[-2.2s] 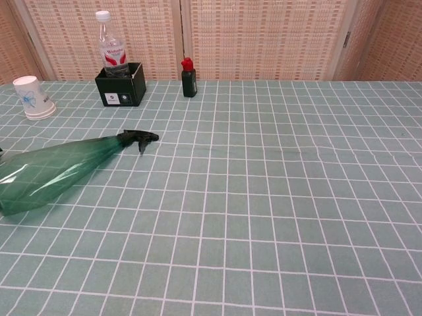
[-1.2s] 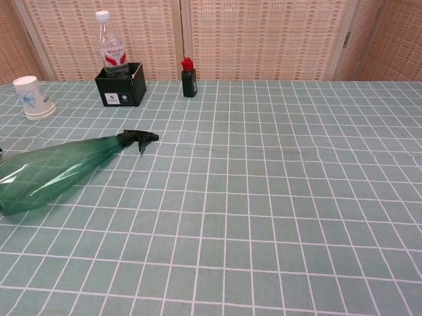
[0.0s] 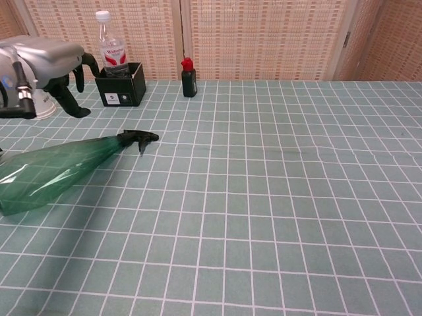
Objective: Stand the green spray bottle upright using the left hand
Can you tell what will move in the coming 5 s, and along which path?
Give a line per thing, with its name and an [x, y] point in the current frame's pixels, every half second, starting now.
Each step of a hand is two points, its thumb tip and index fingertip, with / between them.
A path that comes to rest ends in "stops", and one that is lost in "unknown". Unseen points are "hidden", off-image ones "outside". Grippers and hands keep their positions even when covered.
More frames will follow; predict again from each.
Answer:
green spray bottle: [61, 169] [61, 169] [61, 169] [61, 169] [61, 169] [61, 169] [61, 169] [57, 167] [52, 166] [52, 164] [83, 130]
left robot hand: [89, 112]/[98, 76] [81, 125]/[90, 88] [81, 135]/[92, 99] [90, 141]/[98, 106] [100, 146]/[102, 113] [97, 156]/[100, 125] [95, 161]/[99, 130] [90, 161]/[94, 133] [85, 161]/[88, 135] [85, 159]/[87, 135] [112, 121]/[108, 93]

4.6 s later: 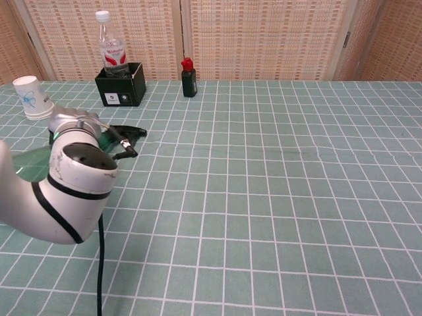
green spray bottle: [52, 163] [91, 122] [118, 80] [116, 38] [94, 19] [73, 34] [64, 53] [60, 73] [58, 85] [54, 91] [57, 91]
left robot hand: [86, 158]/[88, 134] [119, 112]/[114, 83] [138, 58]/[124, 34] [127, 11]/[104, 3] [93, 0]/[73, 0] [67, 4]/[48, 0] [64, 25]/[37, 4] [63, 51]/[32, 14] [59, 62]/[29, 29] [51, 68]/[20, 38] [55, 73]/[32, 38]

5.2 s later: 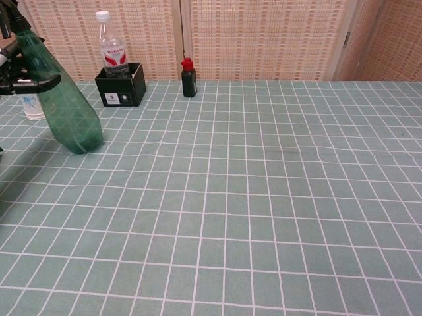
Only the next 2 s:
left robot hand: [60, 78]/[44, 39] [66, 85]/[44, 30] [63, 81]/[44, 18] [42, 73]/[30, 8] [11, 65]/[13, 32]

